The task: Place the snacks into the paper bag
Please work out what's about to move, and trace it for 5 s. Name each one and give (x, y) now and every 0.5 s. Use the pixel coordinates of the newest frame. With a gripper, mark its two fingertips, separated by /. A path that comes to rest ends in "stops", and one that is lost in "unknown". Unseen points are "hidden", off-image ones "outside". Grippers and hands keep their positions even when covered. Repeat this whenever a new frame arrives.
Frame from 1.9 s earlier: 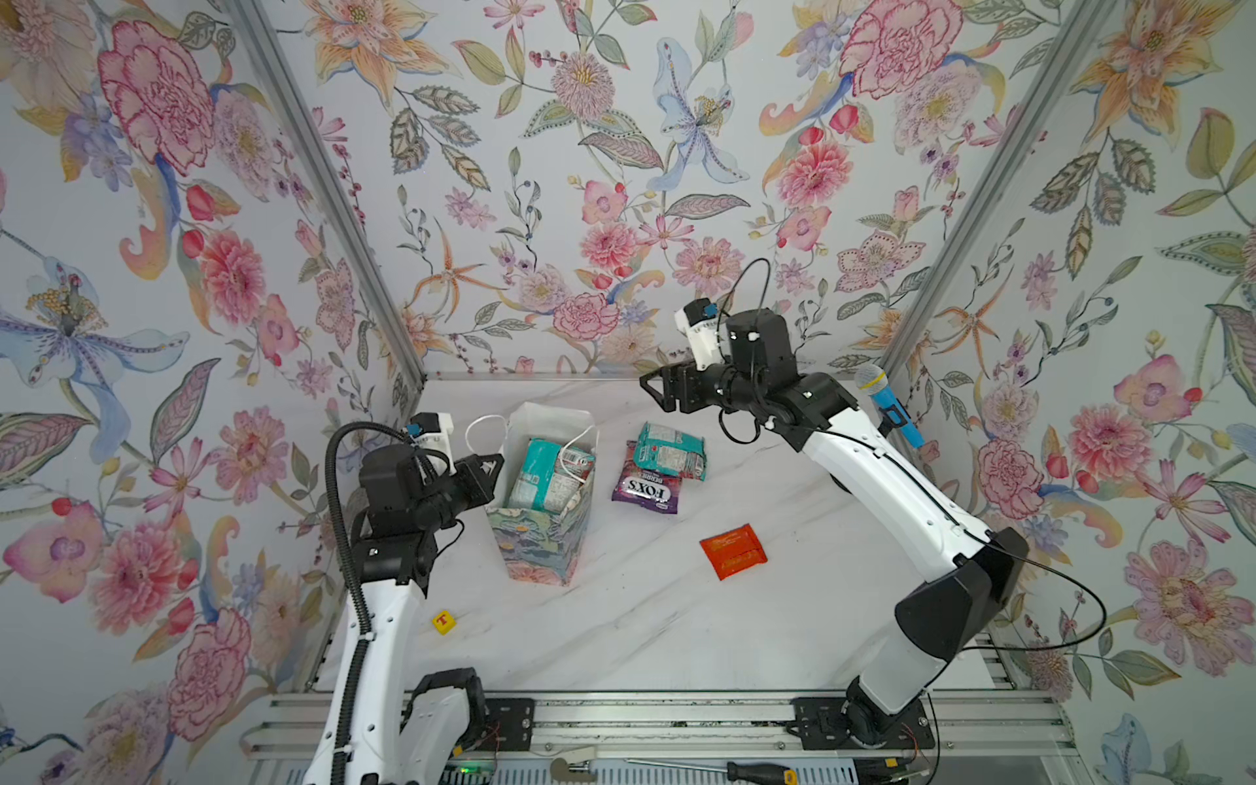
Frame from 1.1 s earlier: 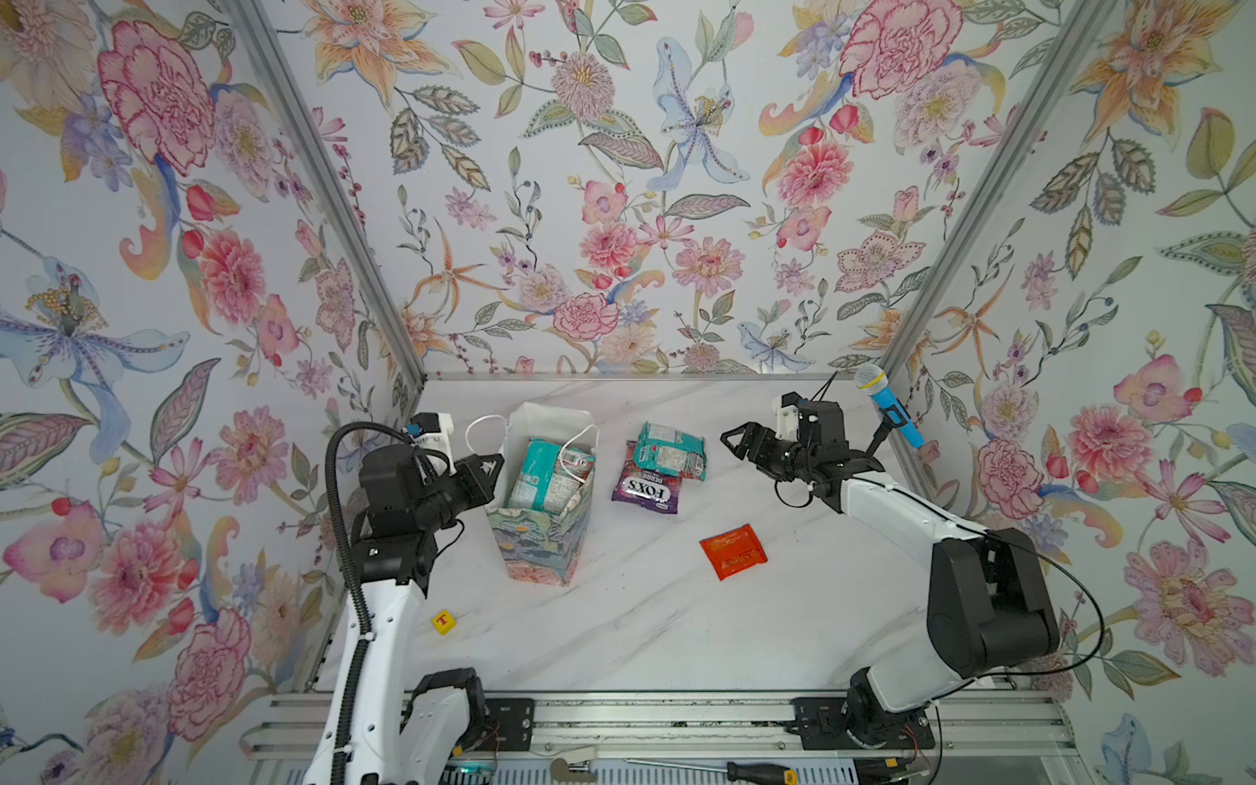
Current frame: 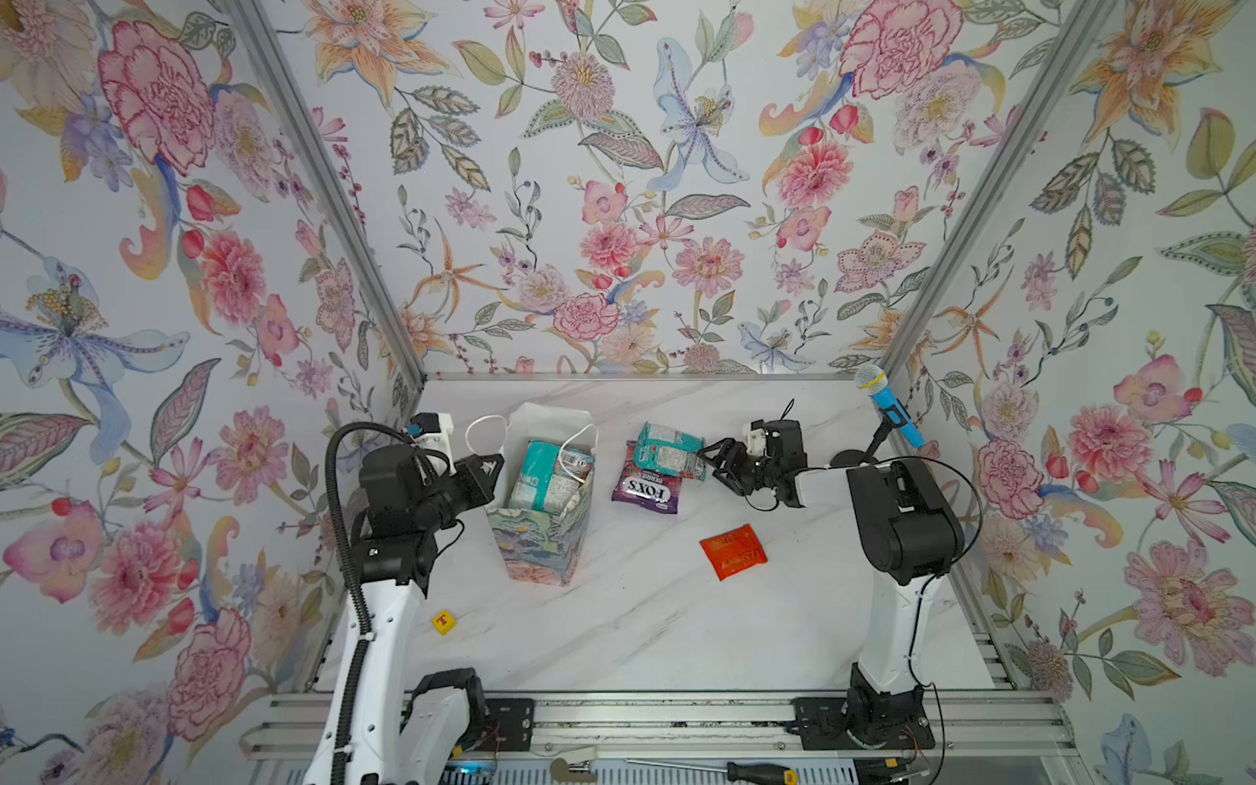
teal snack packet: (671, 451) (671, 451) (671, 449) (678, 437) (661, 402) (624, 365) (574, 375) (563, 420) (561, 437) (554, 457) (546, 468)
robot's right gripper: (698, 455)/(713, 473) (684, 447)/(697, 465) (690, 455)/(692, 459) (699, 433)/(703, 435) (681, 396)/(686, 396) (653, 358)/(660, 356) (591, 377)/(597, 372) (583, 415)/(588, 408) (583, 429)/(587, 421) (575, 450)/(578, 442) (569, 463)/(571, 455)

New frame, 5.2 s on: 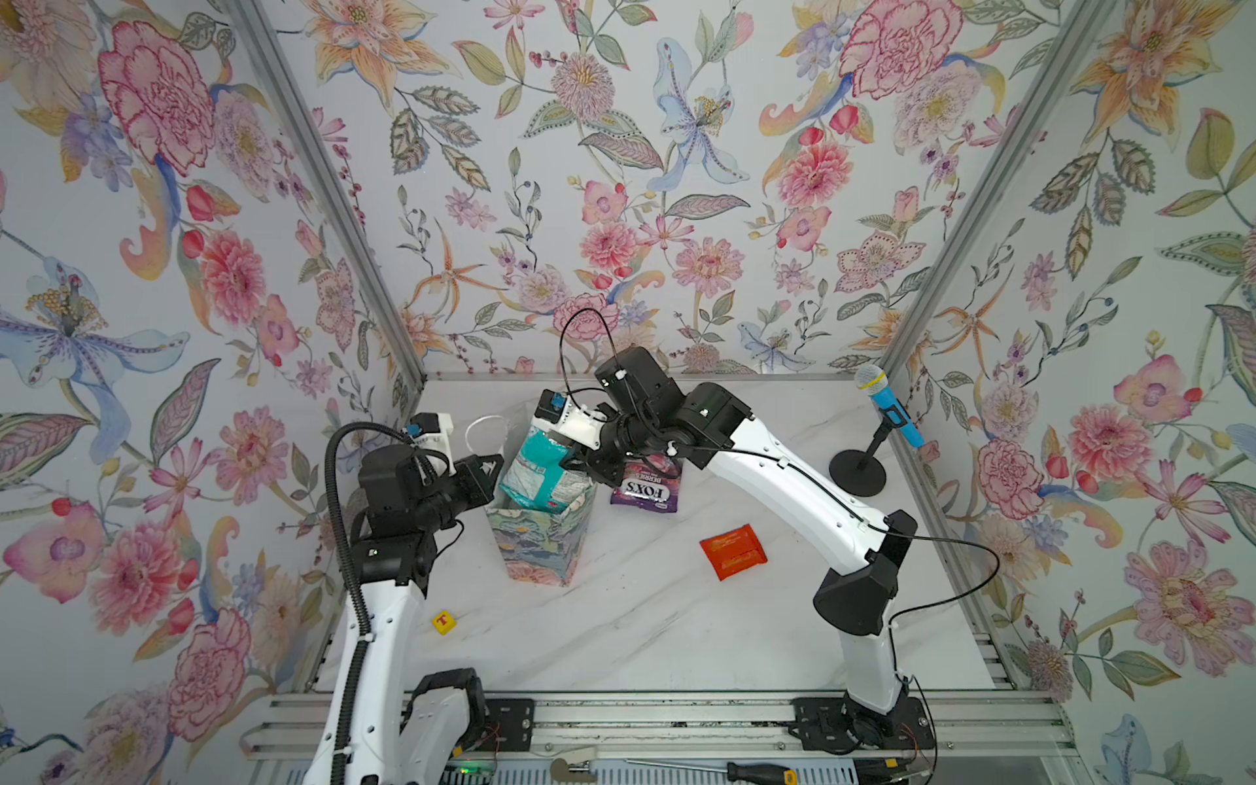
robot's right gripper: (563, 466)/(565, 458) (554, 471)/(556, 464) (546, 461)/(553, 441) (553, 450)/(565, 428) (555, 461)/(568, 441) (551, 462)/(563, 445) (546, 443)/(561, 424) (543, 458)/(557, 440) (548, 465)/(560, 449) (548, 446)/(564, 429) (556, 382)/(578, 365)

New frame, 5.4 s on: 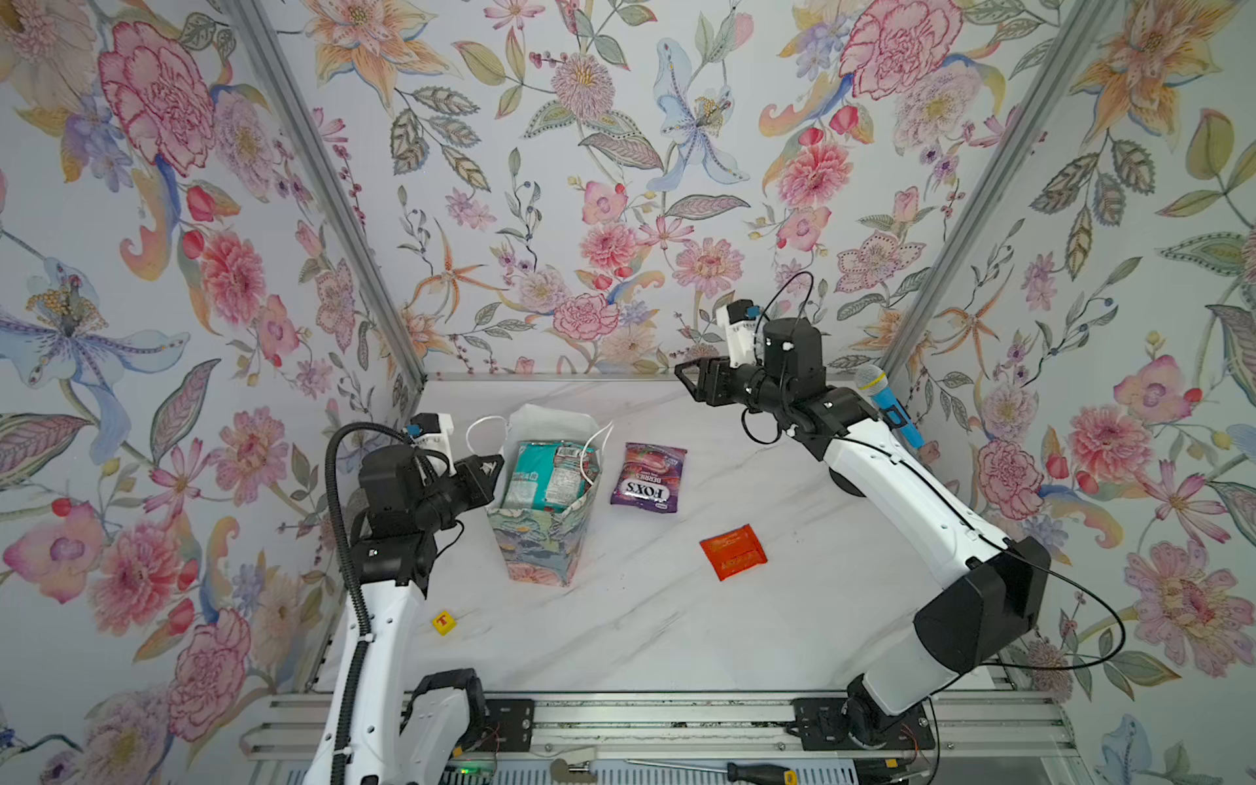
purple Fox's candy packet: (650, 477) (650, 477) (650, 477) (650, 480) (651, 494) (652, 502) (652, 502) (650, 503) (644, 505) (639, 506) (633, 507)
robot's right gripper: (674, 370)/(698, 368) (709, 433)/(730, 440) (689, 448)/(707, 457) (673, 450)/(684, 456) (689, 470)/(689, 471) (689, 481)/(707, 489) (669, 463)/(696, 463) (668, 467)/(692, 468) (665, 481)/(687, 482) (659, 506)/(681, 510) (647, 497)/(668, 501)

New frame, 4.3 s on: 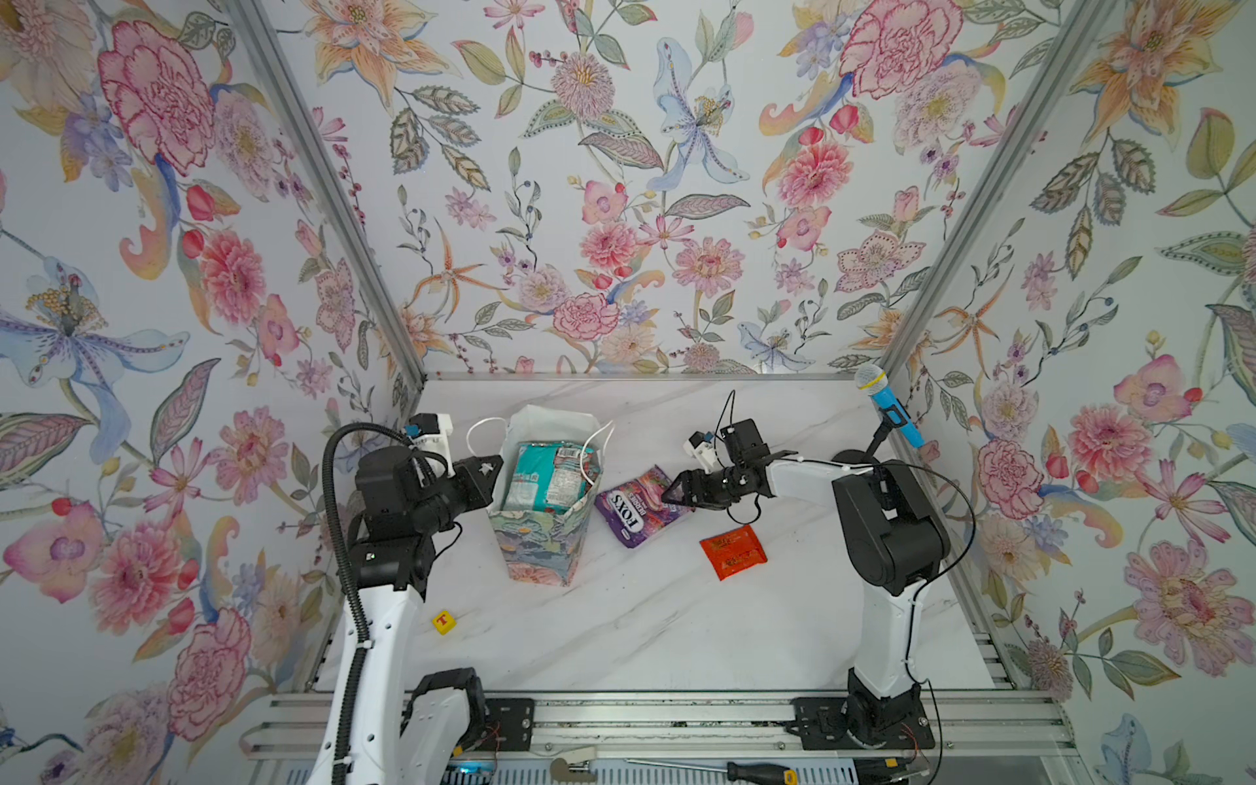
purple Fox's candy packet: (640, 506) (637, 506) (628, 508) (625, 507) (644, 438) (643, 369) (601, 359) (563, 413) (563, 447) (556, 463) (549, 475)
robot's right gripper: (662, 500)/(683, 503) (656, 497)/(678, 501) (638, 504)/(654, 508) (647, 504)/(649, 504) (662, 436)/(664, 436) (661, 361)/(662, 360) (609, 341)/(610, 340) (579, 405)/(580, 403) (582, 440)/(583, 438) (569, 447)/(570, 445) (566, 466)/(566, 463)

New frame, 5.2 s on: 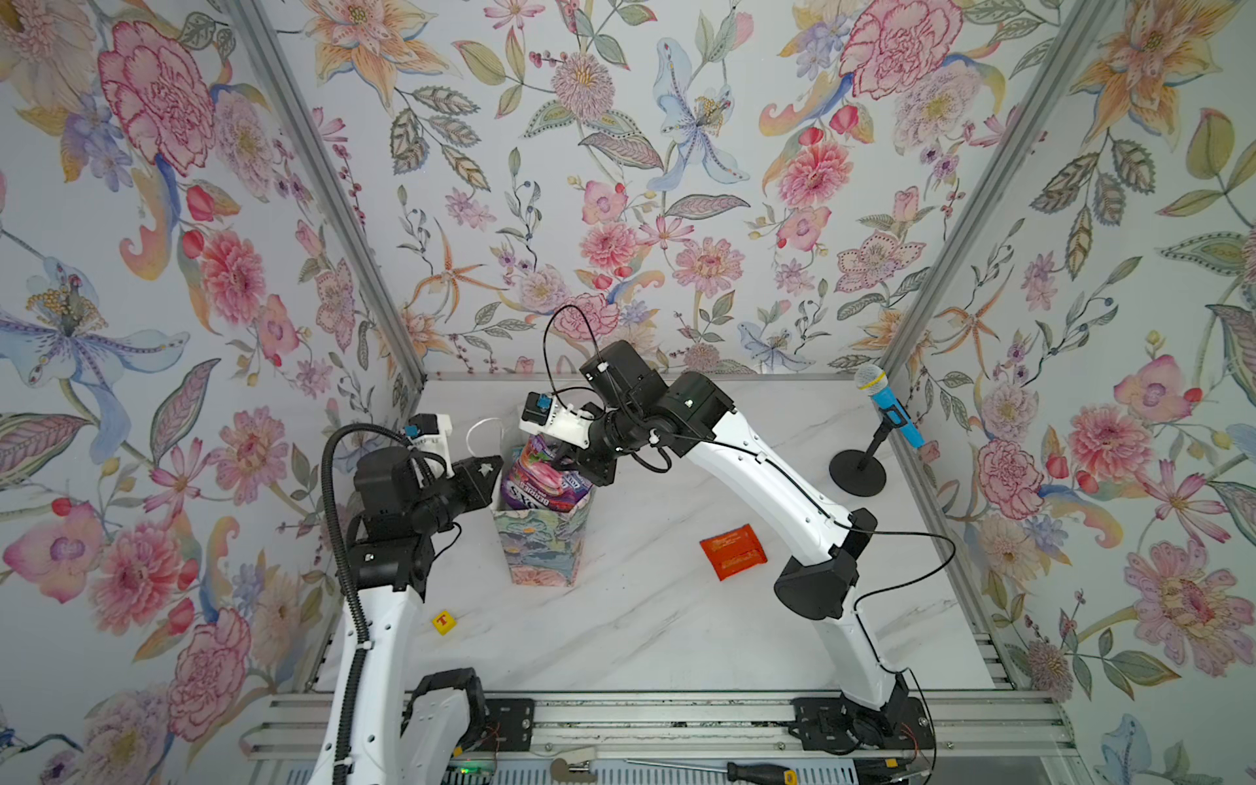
robot's right gripper: (555, 467)/(556, 464) (539, 449)/(551, 424) (582, 441)/(601, 420) (590, 463)/(607, 448) (576, 465)/(577, 464) (540, 468)/(541, 467) (552, 452)/(561, 445) (562, 444)/(578, 432) (588, 425)/(607, 411) (542, 456)/(557, 443) (549, 453)/(563, 442)

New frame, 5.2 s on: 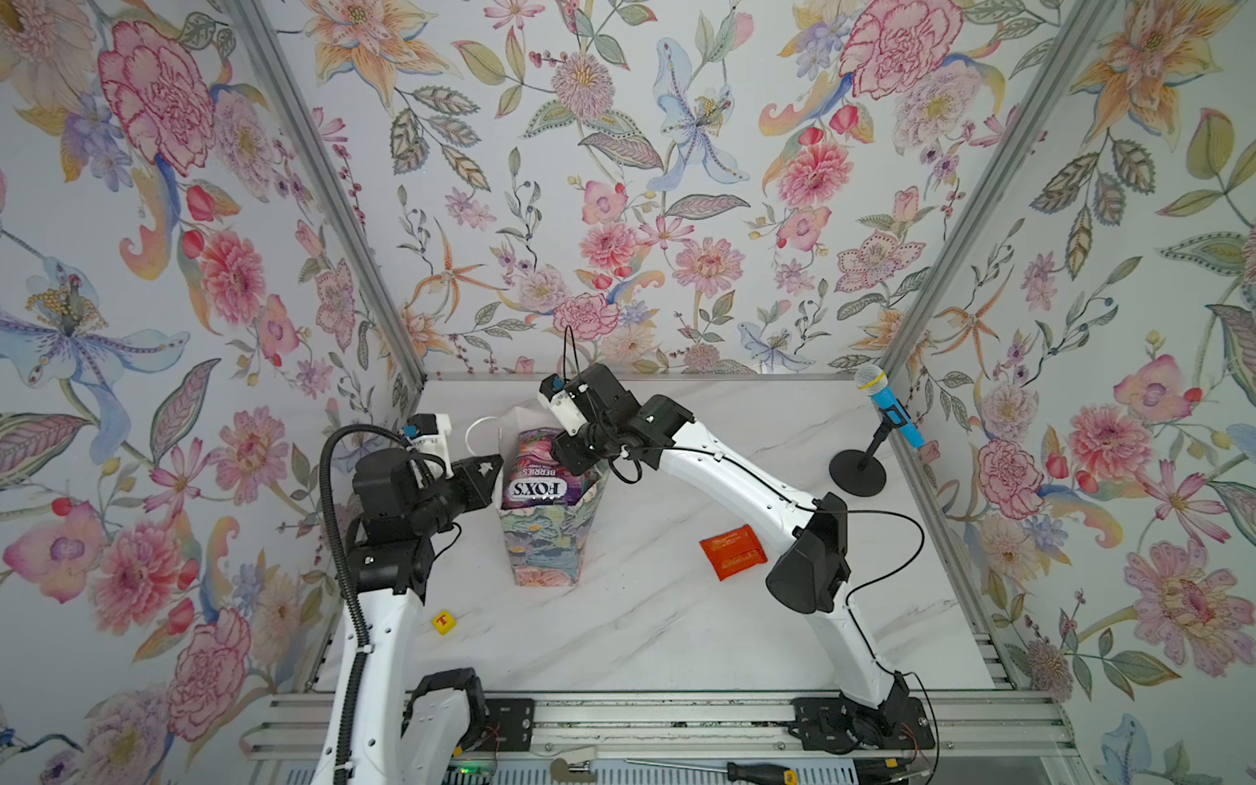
red snack sachet: (732, 551) (732, 551) (732, 551) (732, 551) (727, 552) (721, 553) (712, 541) (693, 479) (642, 389) (574, 363) (544, 409)
robot's right gripper: (552, 456)/(567, 445) (542, 451)/(557, 440) (611, 407)/(631, 394) (736, 499)/(763, 501) (750, 537)/(773, 544) (740, 540)/(754, 545) (737, 541)/(738, 541) (711, 468)/(712, 468) (658, 380)/(659, 379) (577, 350)/(578, 349) (536, 406)/(537, 405)

